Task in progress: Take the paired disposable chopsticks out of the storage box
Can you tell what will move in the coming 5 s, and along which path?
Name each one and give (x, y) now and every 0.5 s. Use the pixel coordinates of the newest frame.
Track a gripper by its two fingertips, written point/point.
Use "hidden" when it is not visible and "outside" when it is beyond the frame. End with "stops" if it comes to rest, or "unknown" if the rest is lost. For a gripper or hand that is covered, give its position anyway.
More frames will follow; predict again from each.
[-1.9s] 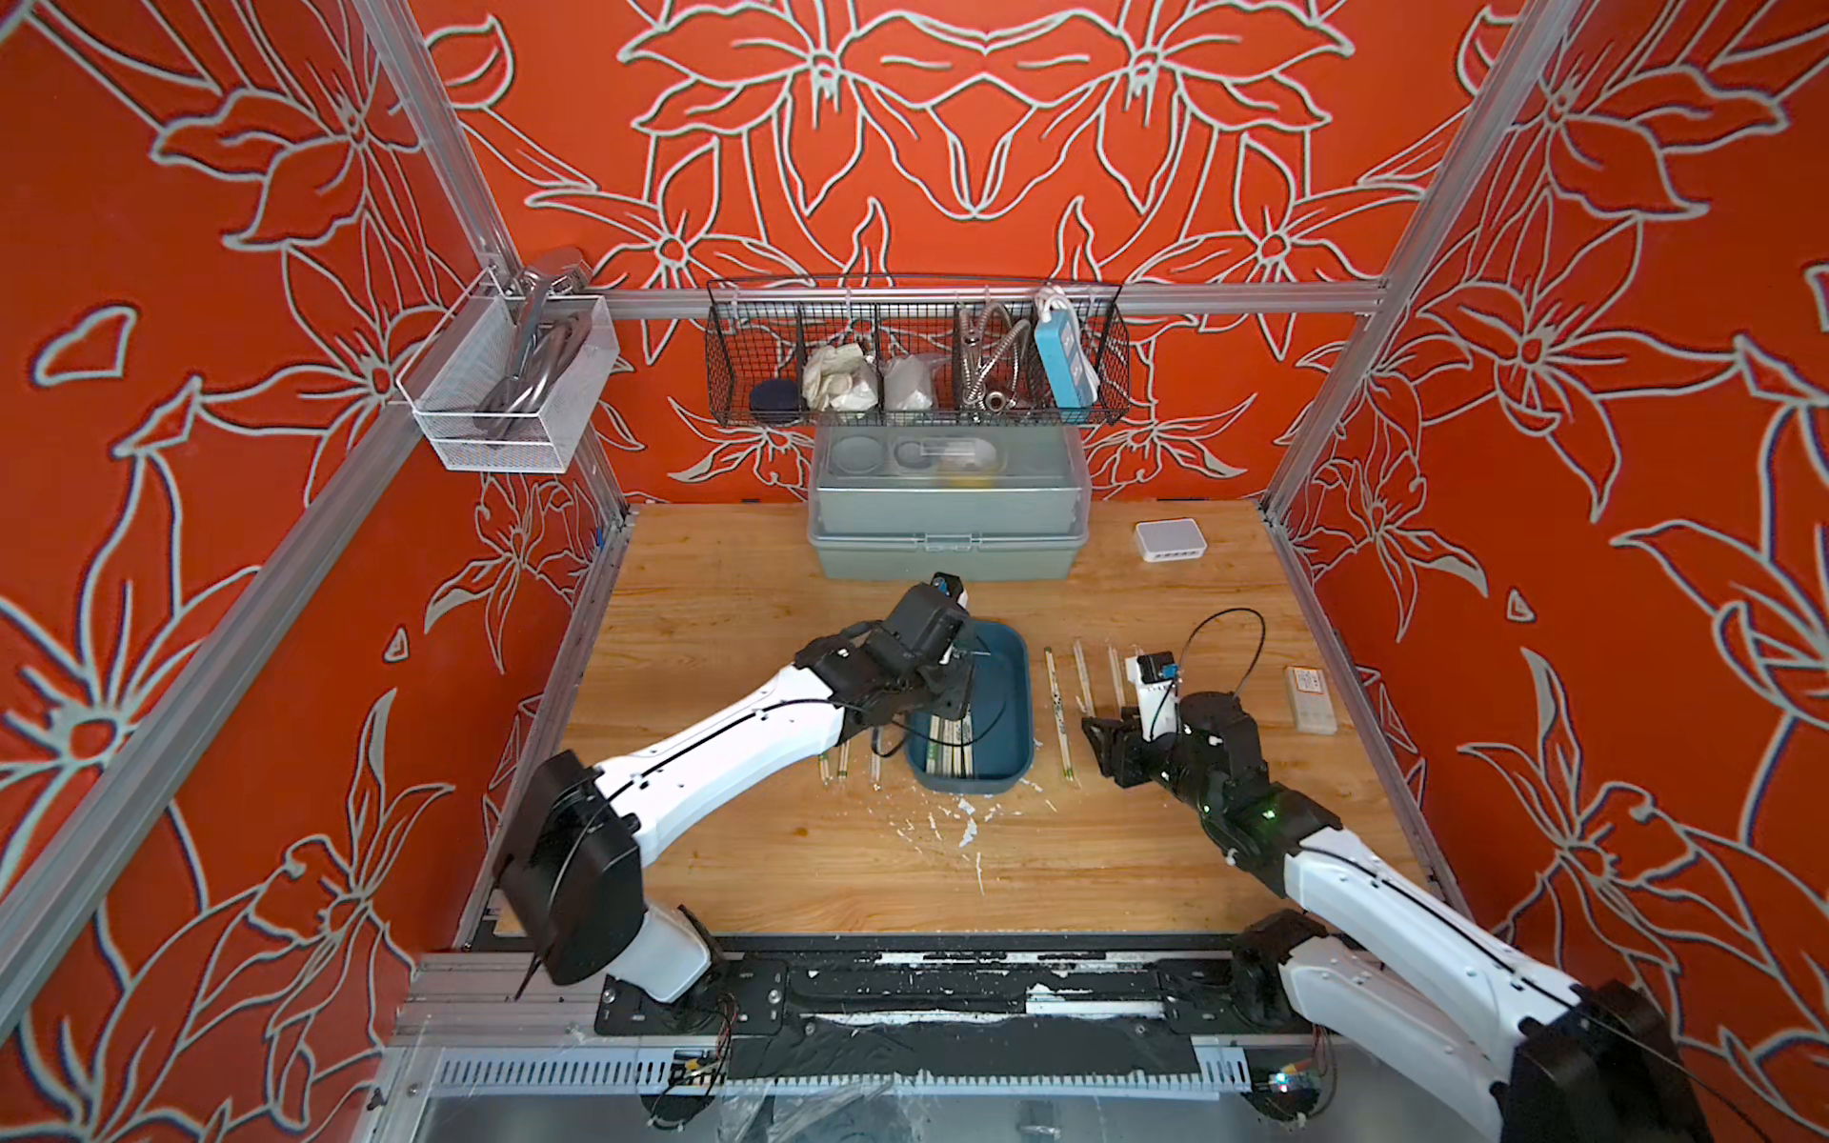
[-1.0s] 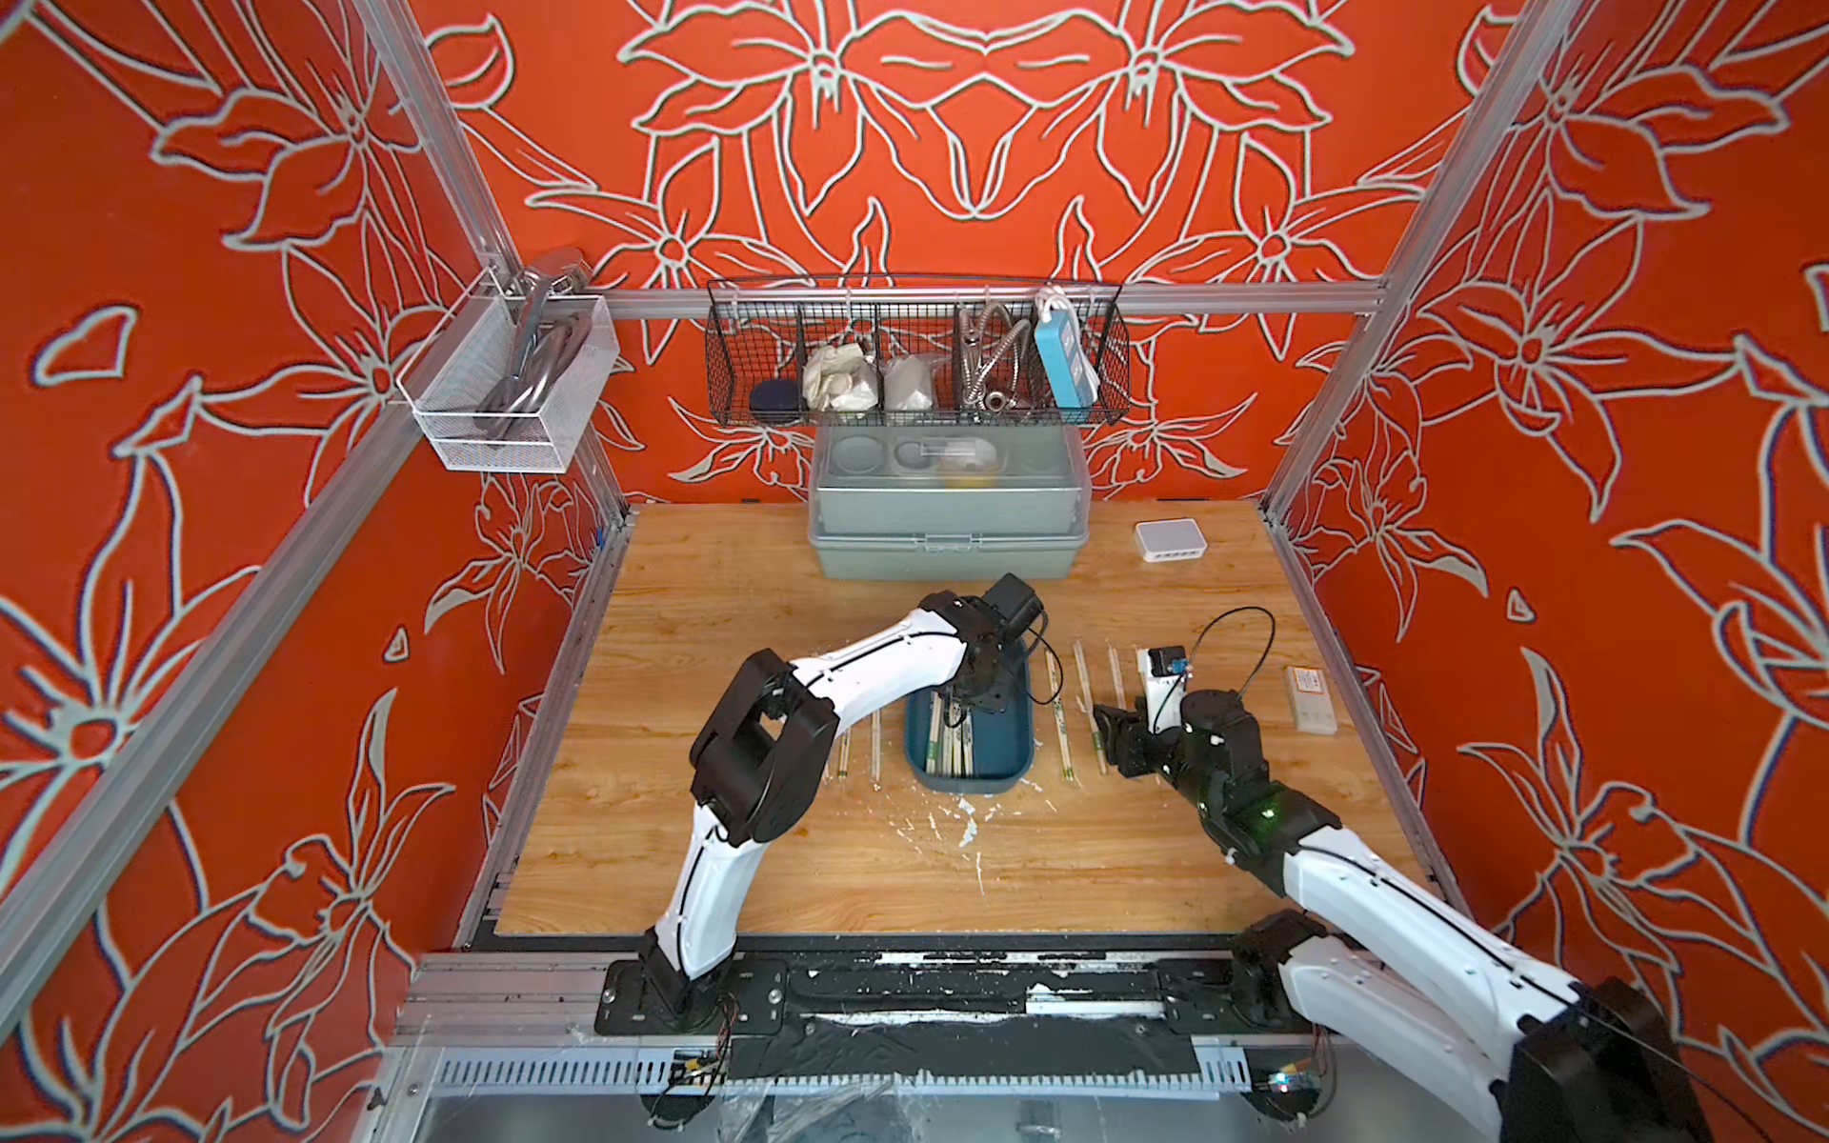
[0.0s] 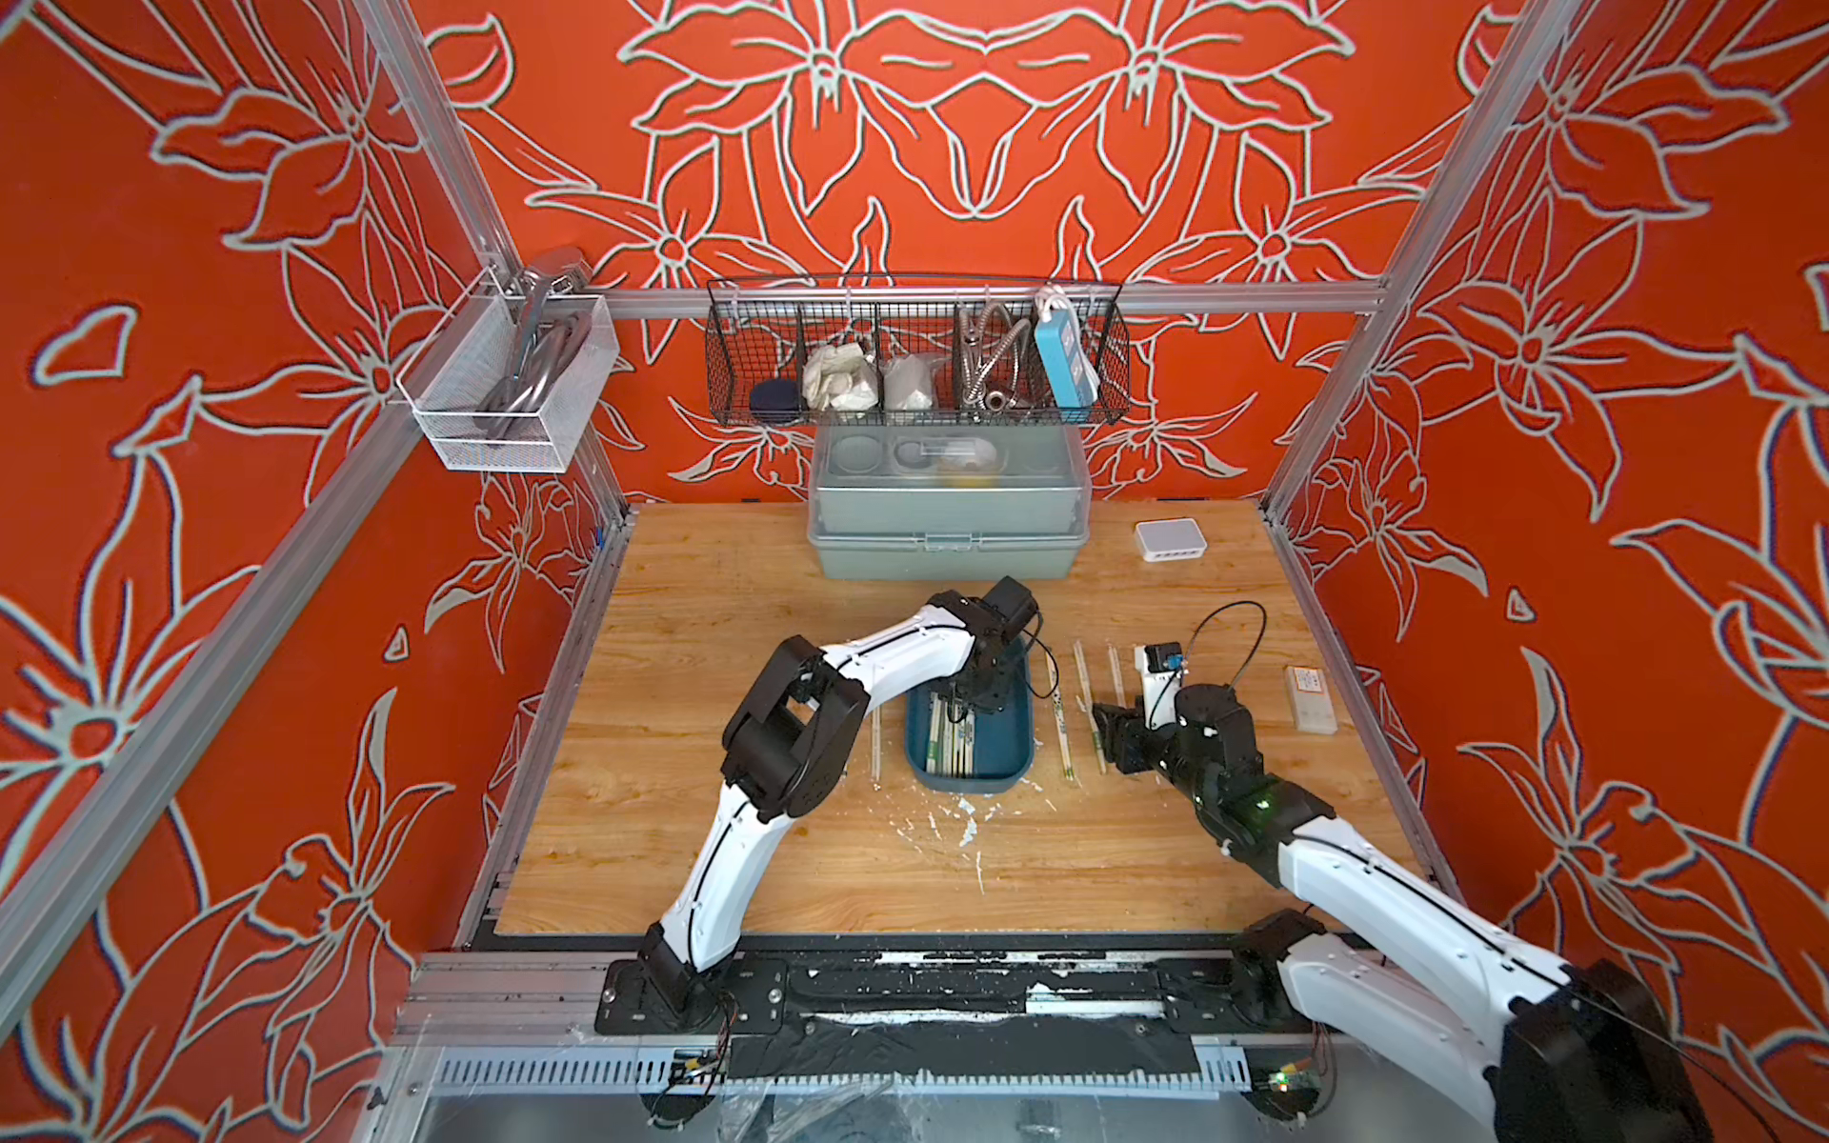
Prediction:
wrapped chopstick pair: (957, 714) (955, 714) (957, 712) (958, 707) (929, 699) (843, 697) (813, 710) (795, 717) stops
robot's left gripper: (963, 696)/(985, 702) (969, 697)/(977, 699) (971, 698)/(976, 699) (975, 679)/(982, 680) (945, 666)/(952, 667) (826, 660)/(833, 659) (781, 677)/(789, 676) (778, 680)/(797, 679) (773, 676)/(817, 670) (816, 709)/(874, 724) (827, 714)/(887, 748)
robot's right gripper: (1095, 707)/(1137, 701) (1095, 707)/(1137, 701) (1094, 708)/(1136, 702) (1093, 706)/(1134, 700) (1090, 707)/(1133, 701) (1079, 704)/(1128, 693) (1075, 708)/(1124, 699) (1075, 709)/(1123, 700) (1071, 710)/(1117, 700) (1016, 666)/(1054, 657) (972, 670)/(1006, 660)

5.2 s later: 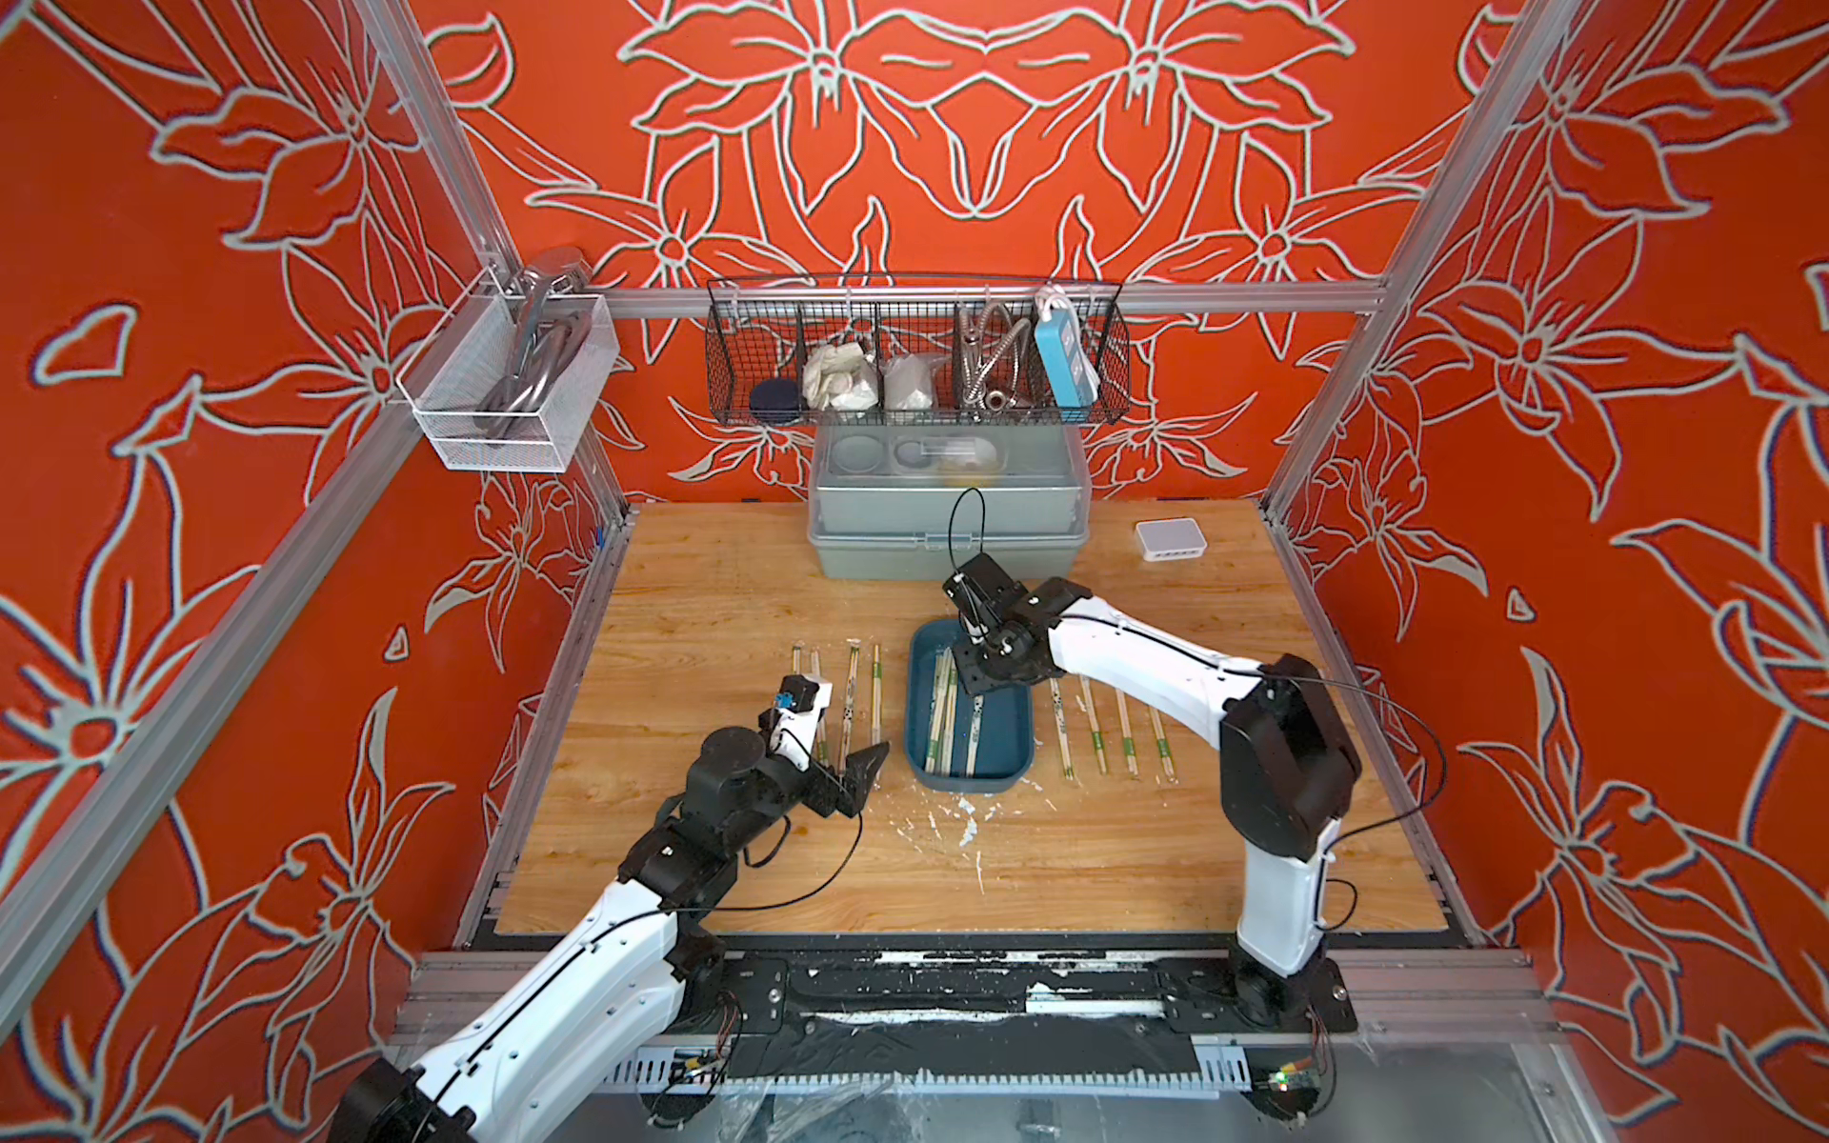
wrapped chopstick pair: (974, 714) (974, 714) (976, 713) (977, 712) (977, 712) (978, 711) (979, 703) (1008, 683) (1100, 673) (1177, 684) (1189, 701)
robot's right gripper: (966, 678)/(999, 669) (961, 687)/(992, 680) (966, 694)/(993, 689) (966, 690)/(982, 688) (970, 686)/(975, 686) (970, 683)/(975, 683) (970, 665)/(975, 664) (982, 632)/(987, 631) (1104, 626)/(1110, 626) (1170, 649)/(1176, 649) (1176, 671)/(1185, 671)

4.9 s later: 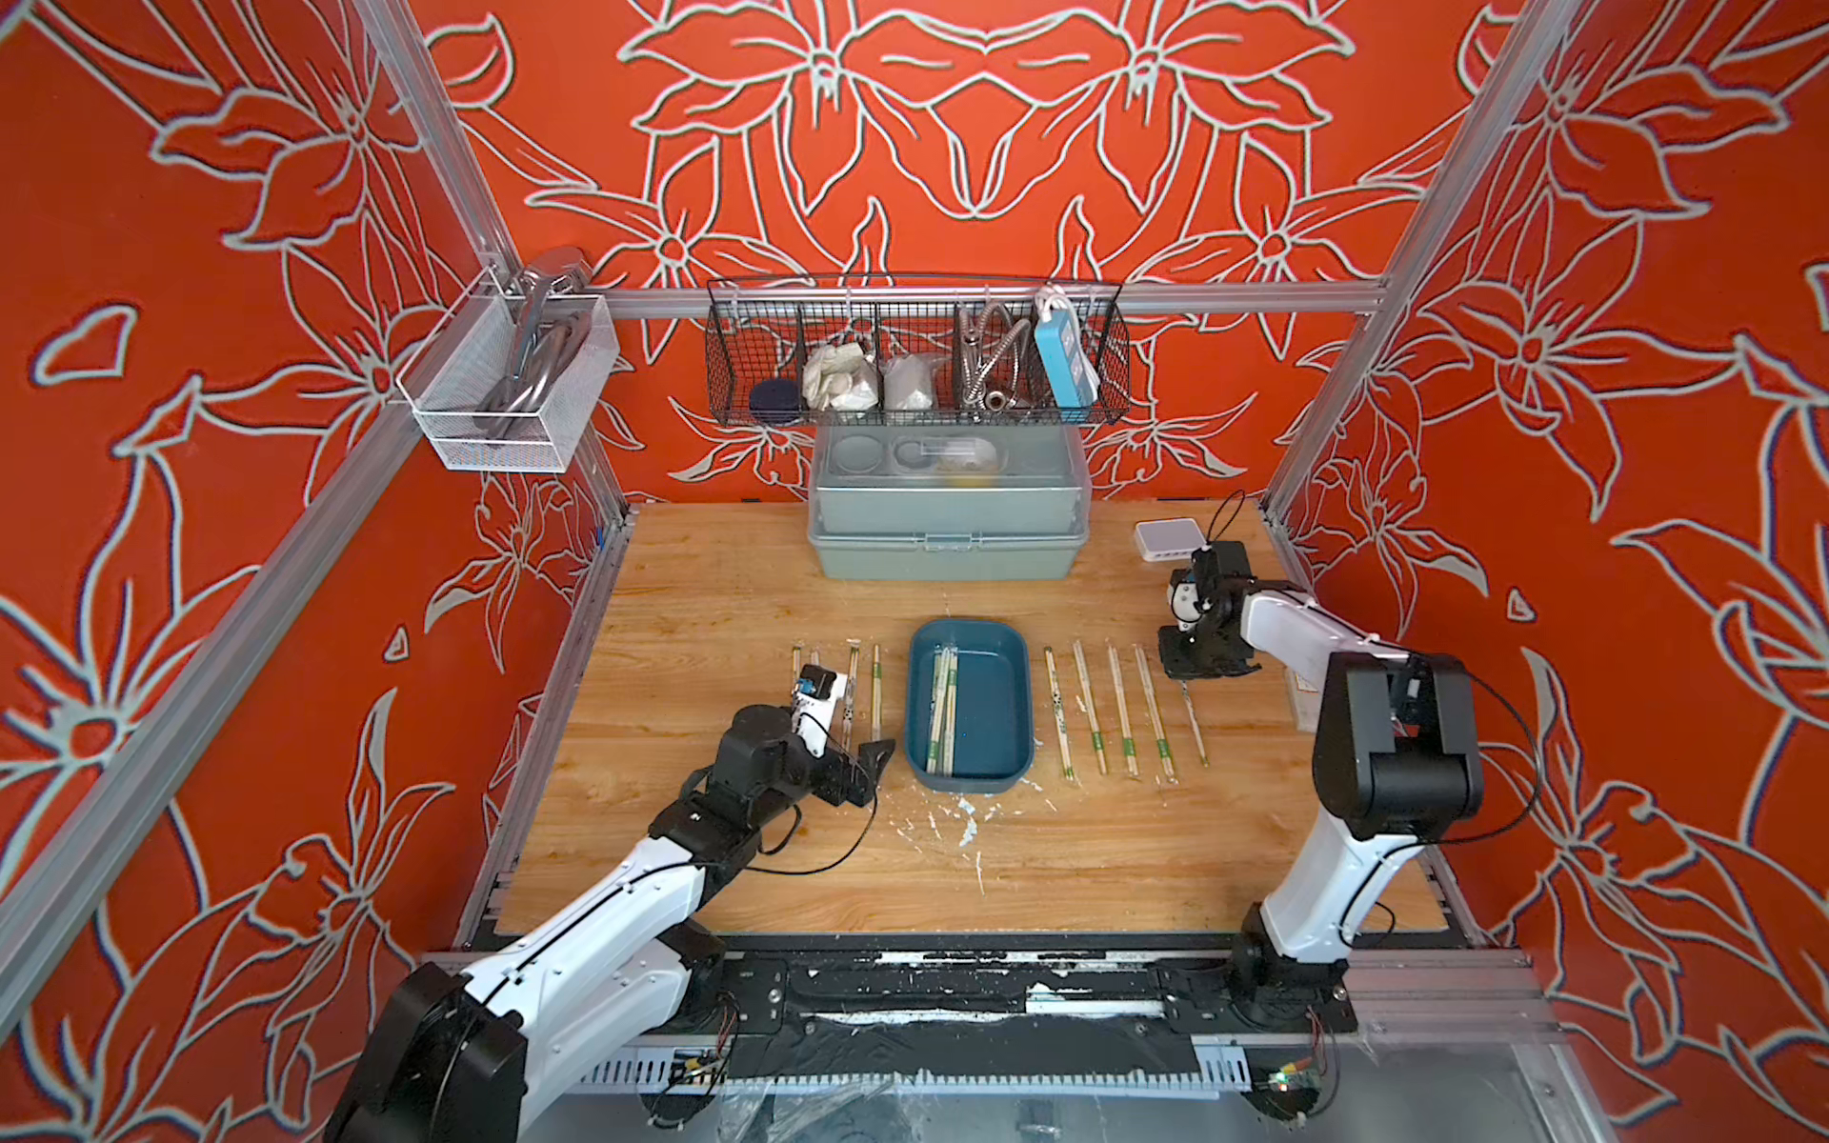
robot's left gripper: (833, 716)/(893, 746) (833, 716)/(893, 746) (831, 714)/(892, 742) (847, 667)/(904, 683) (931, 648)/(973, 656) (956, 678)/(981, 683) (947, 686)/(973, 693) (940, 684)/(965, 690) (932, 682)/(957, 688) stops
robot's right gripper: (1175, 669)/(1184, 669) (1173, 679)/(1187, 679) (1170, 649)/(1201, 651) (1126, 648)/(1163, 649) (1108, 696)/(1144, 692) (1094, 686)/(1131, 683) stops

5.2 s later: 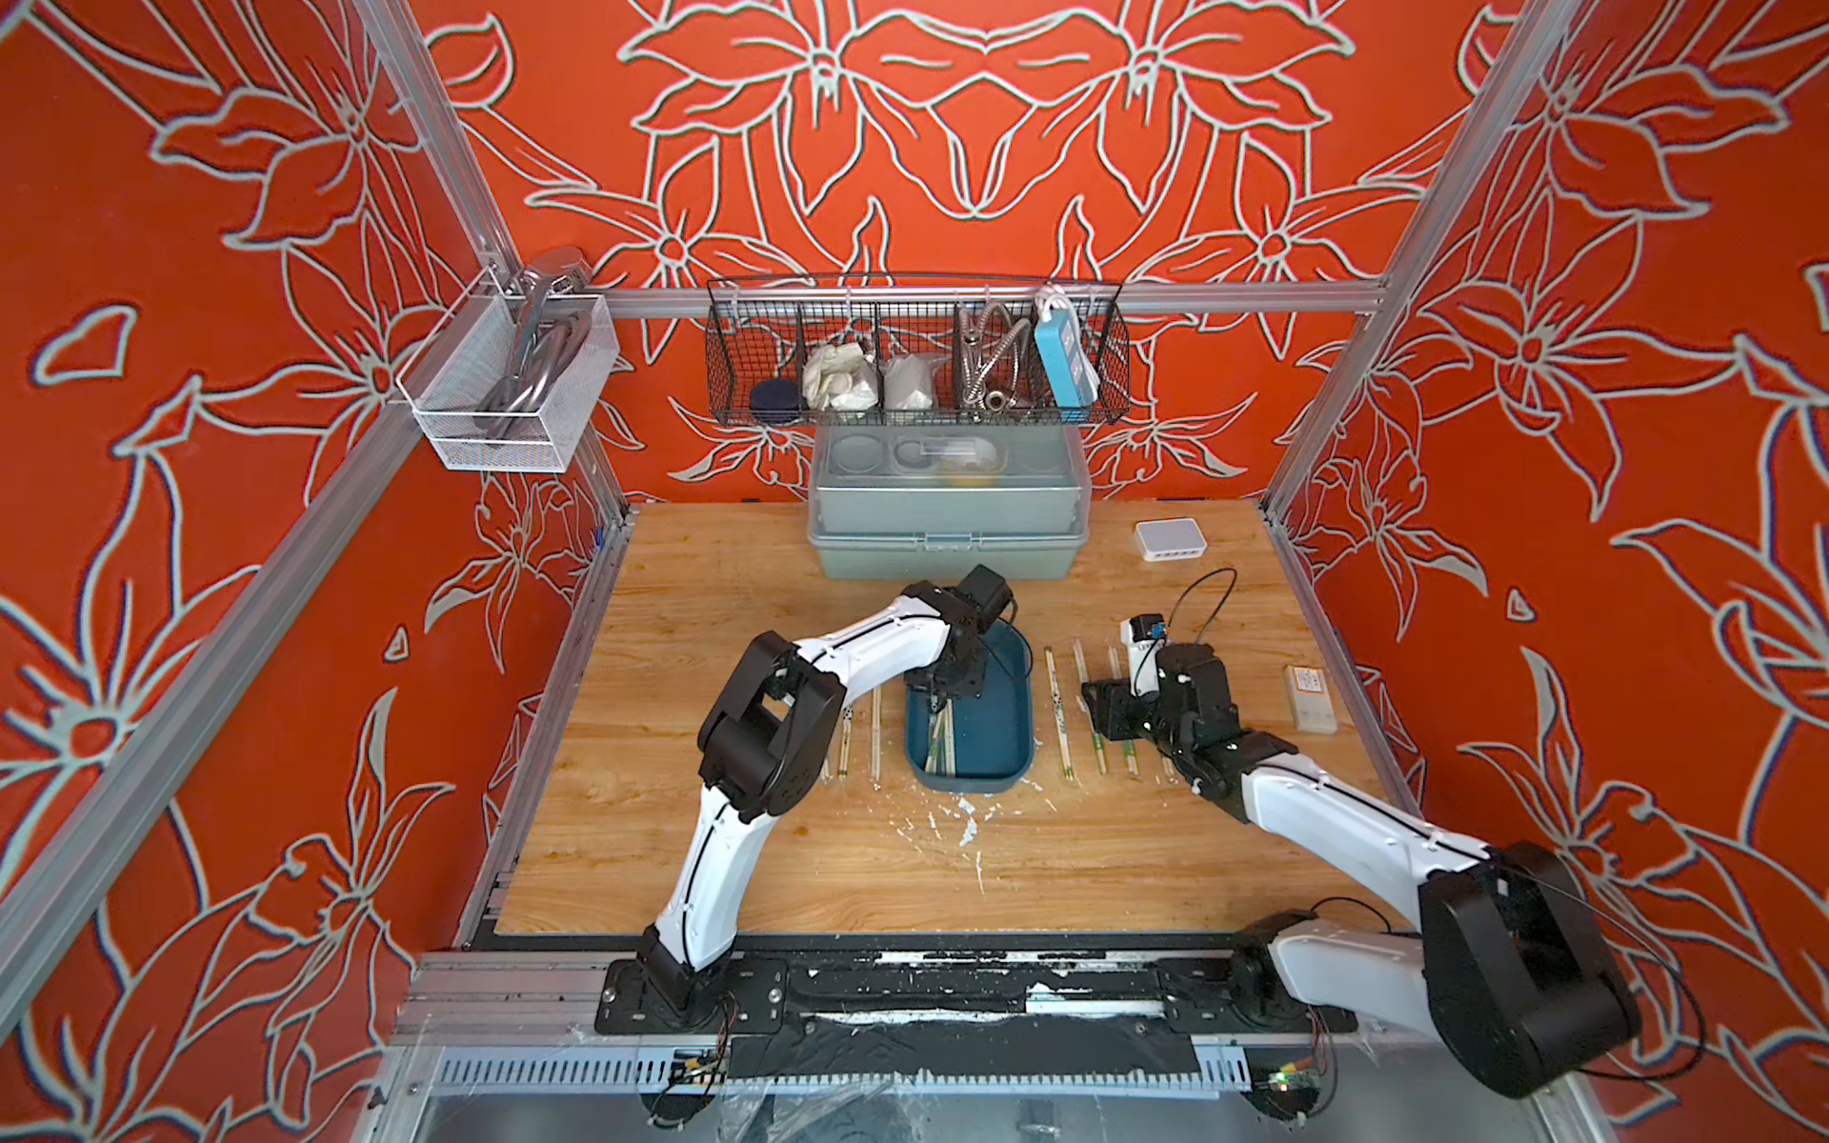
wrapped chopstick pair: (937, 706) (930, 694) (872, 680) (809, 690) (768, 701) stops
robot's left gripper: (945, 685)/(950, 686) (944, 664)/(950, 665) (879, 635)/(885, 635) (777, 656)/(782, 656) (768, 675)/(774, 675) (766, 679)/(775, 679) (756, 682)/(778, 682) (747, 648)/(786, 641) (787, 704)/(840, 708) (795, 705)/(856, 722) (784, 709)/(847, 723)
robot's right gripper: (1083, 687)/(1121, 685) (1082, 687)/(1121, 685) (1075, 679)/(1117, 674) (1050, 687)/(1096, 674) (1049, 690)/(1095, 677) (1049, 693)/(1094, 680) (1048, 693)/(1093, 681) (1047, 689)/(1093, 675) (1003, 656)/(1041, 646) (956, 685)/(989, 675) (942, 690)/(974, 683)

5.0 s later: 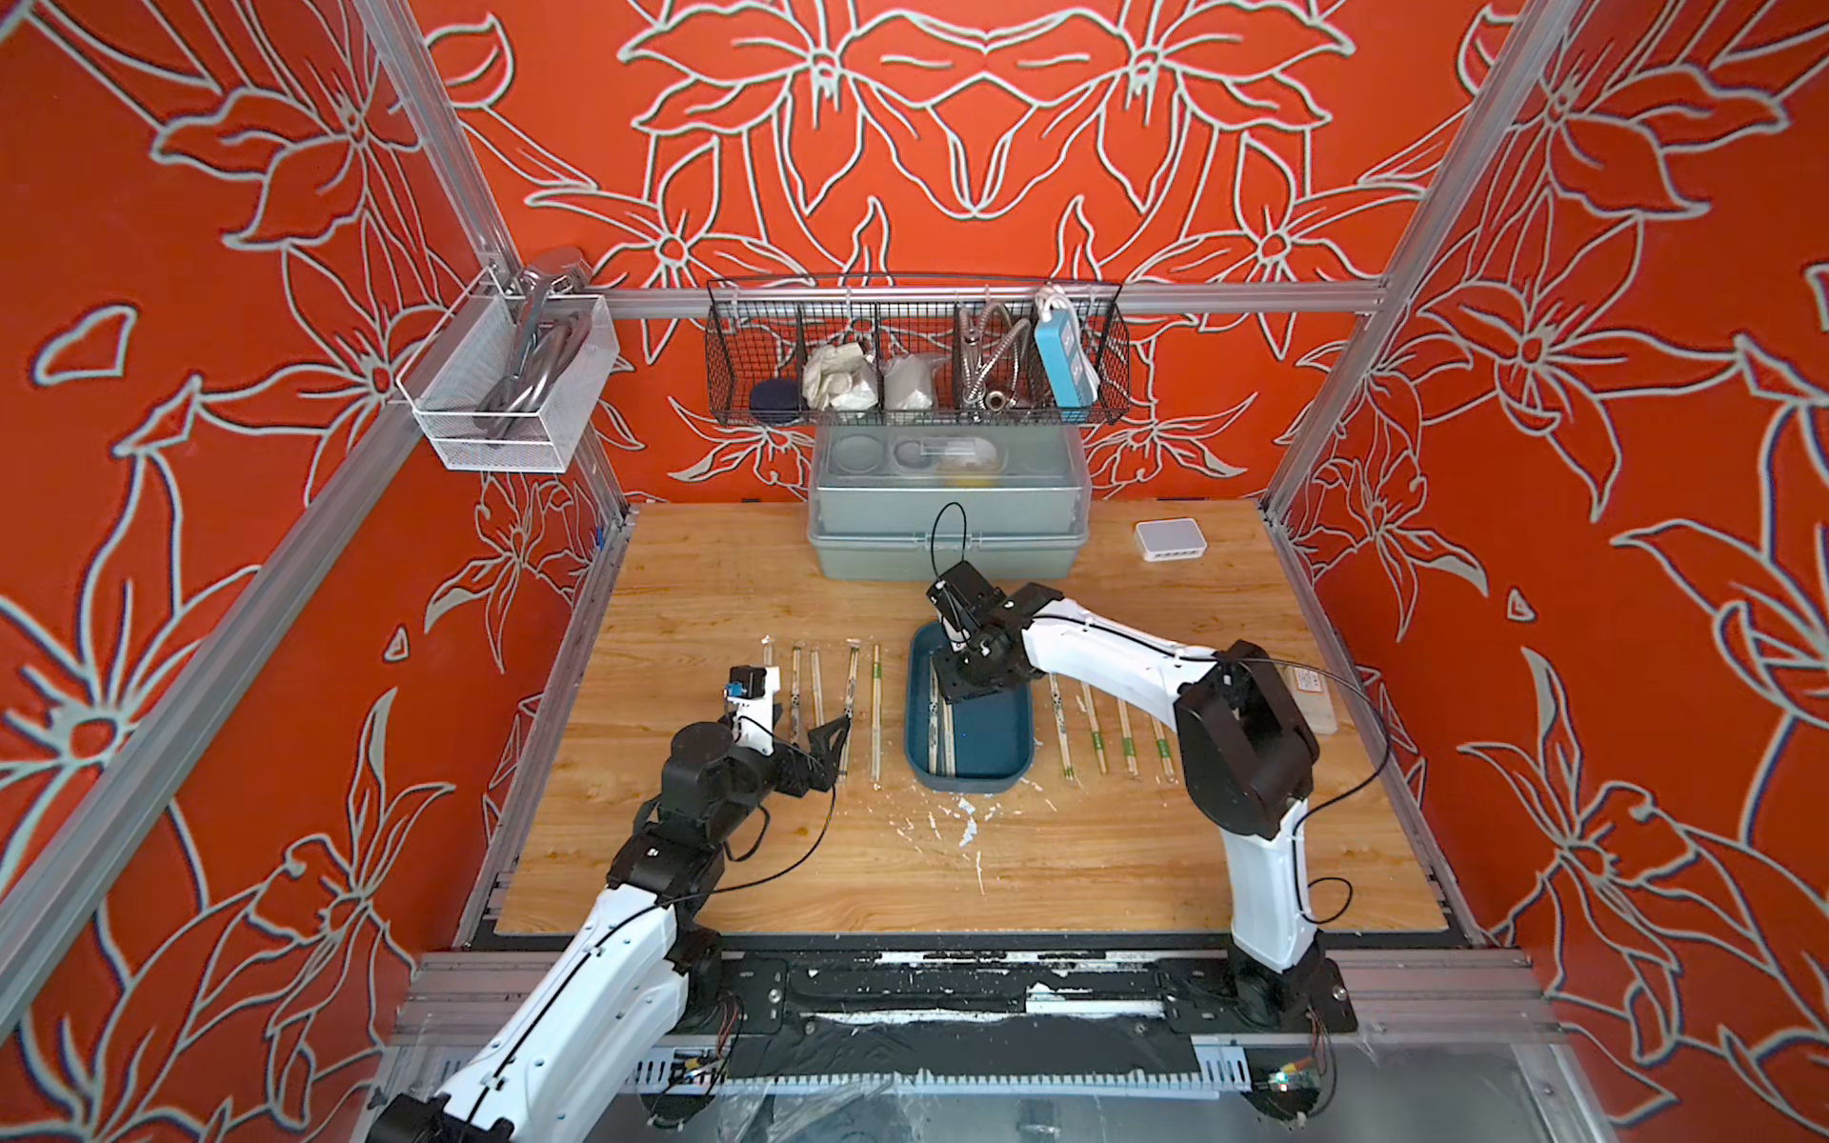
wrapped chopstick pair: (946, 712) (946, 712) (957, 714) (961, 714) (964, 714) (972, 708) (1000, 690) (1097, 685) (1169, 689) (1193, 695) (1217, 700)
robot's left gripper: (784, 709)/(847, 723) (786, 713)/(849, 726) (787, 713)/(850, 725) (790, 716)/(852, 727) (790, 712)/(852, 724) (791, 713)/(853, 725) (822, 716)/(882, 738) (843, 716)/(902, 746) stops
robot's right gripper: (942, 690)/(974, 683) (942, 699)/(972, 693) (951, 699)/(968, 696) (953, 698)/(965, 696) (956, 696)/(962, 696) (958, 694)/(963, 693) (968, 655)/(973, 654) (1099, 649)/(1104, 649) (1185, 656)/(1191, 656) (1215, 674)/(1220, 674) (1210, 685)/(1215, 685)

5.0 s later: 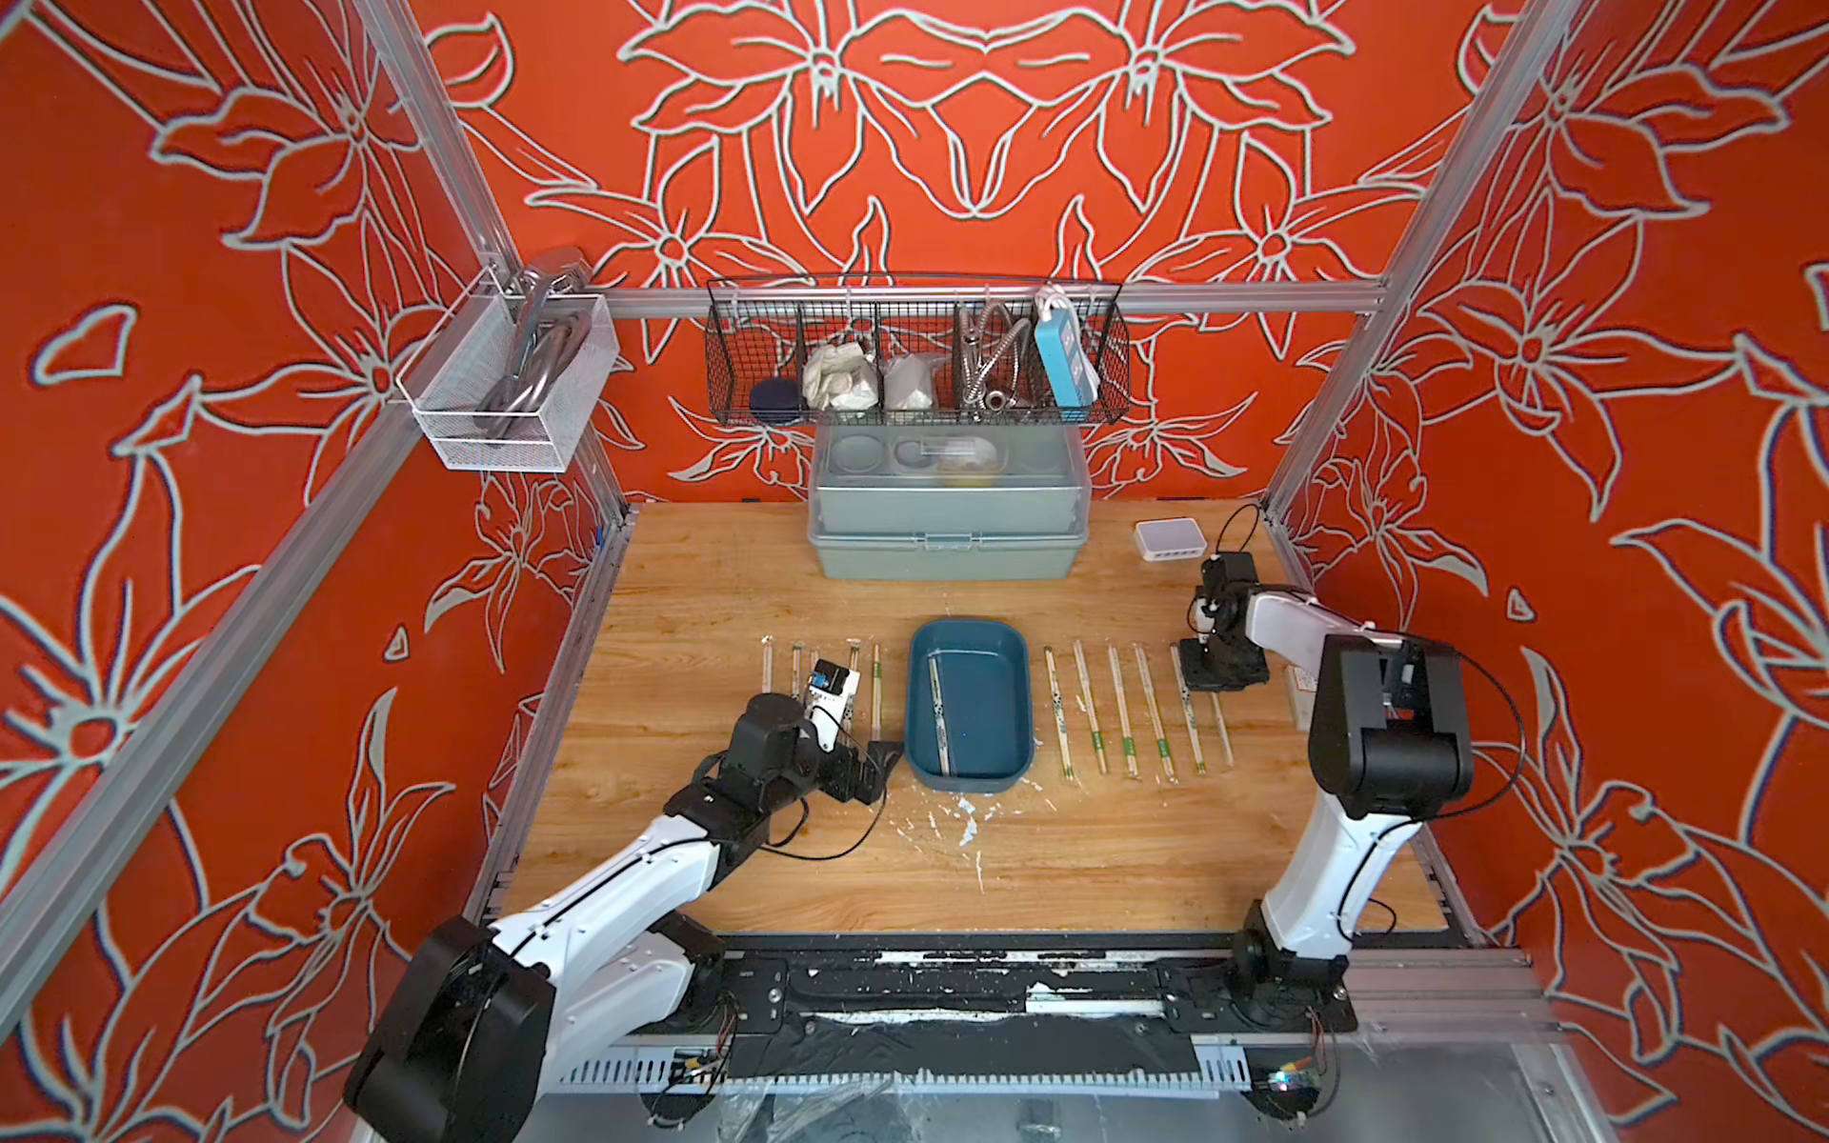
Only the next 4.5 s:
robot's left gripper: (844, 720)/(902, 749) (844, 718)/(903, 747) (841, 717)/(900, 745) (840, 705)/(900, 728) (885, 638)/(945, 649) (931, 651)/(979, 659) (941, 673)/(987, 683) (938, 686)/(983, 696) (927, 694)/(973, 701) (947, 696)/(969, 698)
robot's right gripper: (1210, 685)/(1215, 685) (1208, 684)/(1223, 684) (1199, 685)/(1230, 685) (1182, 624)/(1226, 630) (1102, 682)/(1144, 682) (1080, 689)/(1123, 683) (1091, 683)/(1136, 680) stops

